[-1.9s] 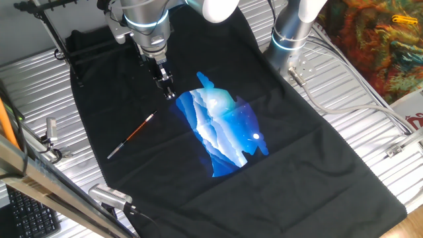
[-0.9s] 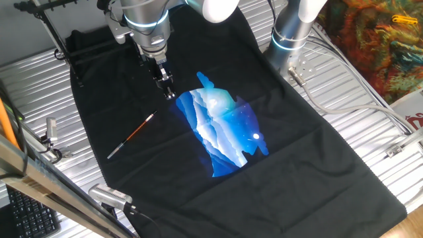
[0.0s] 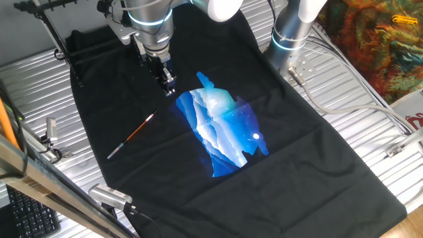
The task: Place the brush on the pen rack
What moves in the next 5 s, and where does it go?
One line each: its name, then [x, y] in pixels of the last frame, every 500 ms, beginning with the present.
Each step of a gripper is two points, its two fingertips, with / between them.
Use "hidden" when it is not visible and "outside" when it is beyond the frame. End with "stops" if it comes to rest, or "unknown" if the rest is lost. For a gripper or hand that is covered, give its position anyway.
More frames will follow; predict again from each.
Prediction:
gripper: [168, 95]/[158, 81] [164, 91]/[161, 87] [163, 89]/[163, 89] [163, 89]/[163, 89] [154, 95]/[154, 95] [151, 100]/[151, 100] [152, 106]/[152, 106] [151, 110]/[151, 110] [150, 113]/[150, 113] stops

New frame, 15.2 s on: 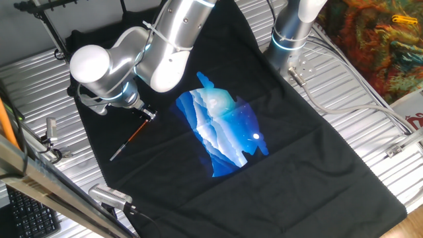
brush with red-brown handle and clear cap: [132, 137] [132, 137] [132, 137] [132, 137] [132, 137] [132, 137] [130, 134] [127, 130] [125, 127] [125, 124] [128, 120]
gripper: [150, 118]/[149, 117] [150, 118]/[149, 117] [151, 119]/[147, 116] [150, 118]/[148, 117] [150, 118]/[149, 117] [150, 118]/[149, 117] [148, 117]/[147, 116] [146, 111]/[144, 110] [142, 105]/[141, 104] [139, 102]/[138, 101] [137, 100]/[136, 100]

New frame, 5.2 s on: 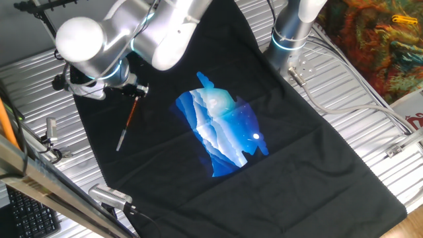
brush with red-brown handle and clear cap: [129, 119] [133, 112] [139, 109] [139, 109] [139, 109] [140, 108] [141, 106] [138, 106] [138, 107] [139, 102] [135, 89]
gripper: [138, 95]/[137, 95] [141, 87]/[140, 86] [146, 85]/[144, 85] [146, 85]/[144, 84] [146, 85]/[144, 85] [145, 86]/[143, 85] [145, 86]/[143, 85] [145, 86]/[144, 85] [145, 86]/[143, 85] [145, 80]/[143, 79] [139, 64]/[137, 64]

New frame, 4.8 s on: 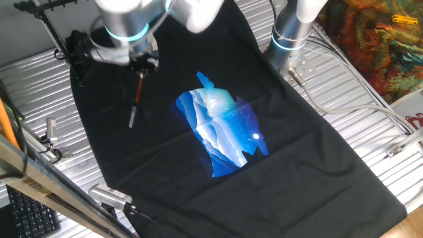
brush with red-brown handle and clear cap: [138, 95] [132, 79] [131, 65] [131, 49] [130, 43] [127, 40] [123, 40] [124, 37] [121, 33] [117, 36] [115, 38]
gripper: [143, 74]/[141, 74] [136, 58]/[134, 58] [133, 41]/[132, 41] [135, 29]/[133, 29] [137, 19]/[135, 19] [131, 15]/[130, 15] [126, 17]/[124, 17] [125, 12]/[123, 12] [122, 9]/[120, 9] [116, 11]/[115, 11] [113, 13]/[111, 13]

